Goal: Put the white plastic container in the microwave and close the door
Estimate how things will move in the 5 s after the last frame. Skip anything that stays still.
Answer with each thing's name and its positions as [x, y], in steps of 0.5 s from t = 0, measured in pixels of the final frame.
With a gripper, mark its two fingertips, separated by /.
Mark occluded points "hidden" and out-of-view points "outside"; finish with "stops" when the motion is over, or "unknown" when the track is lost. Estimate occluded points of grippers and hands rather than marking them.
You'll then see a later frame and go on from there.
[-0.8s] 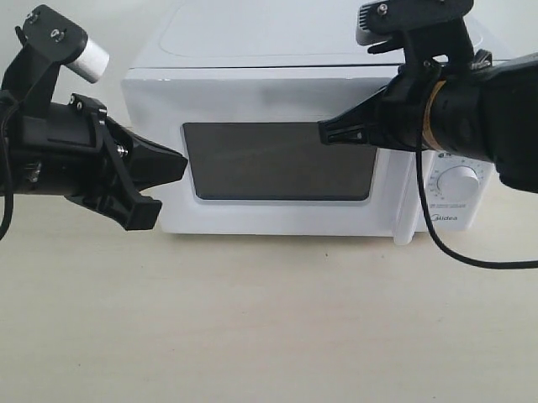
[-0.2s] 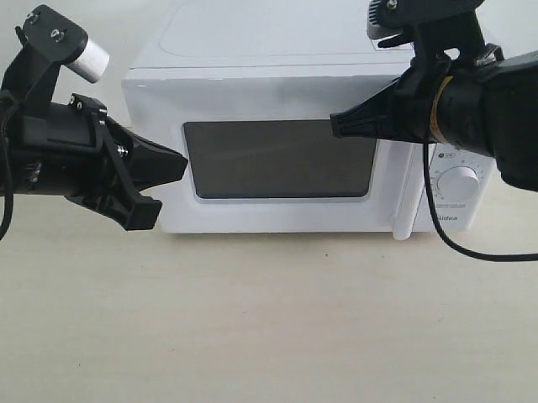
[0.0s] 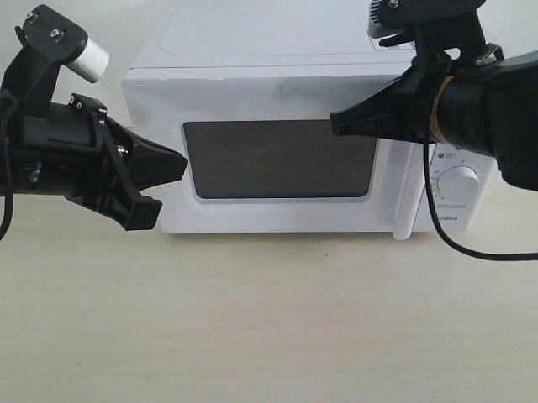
robot's right gripper: [391, 99]/[392, 99] [398, 102]/[398, 101] [396, 106]/[396, 106] [397, 104]/[397, 104] outside outside outside outside outside stops

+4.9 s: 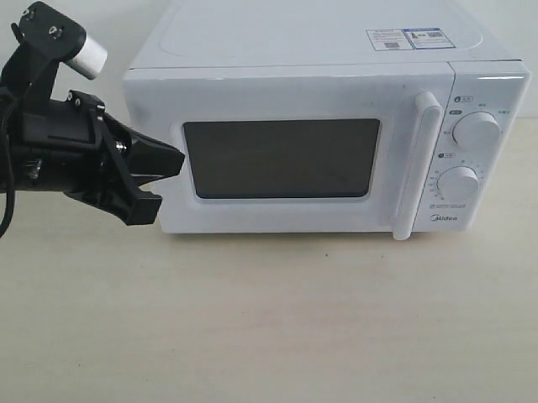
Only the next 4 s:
robot's left gripper: [182, 161]/[185, 163] [161, 126]/[163, 128] outside outside outside outside outside outside outside

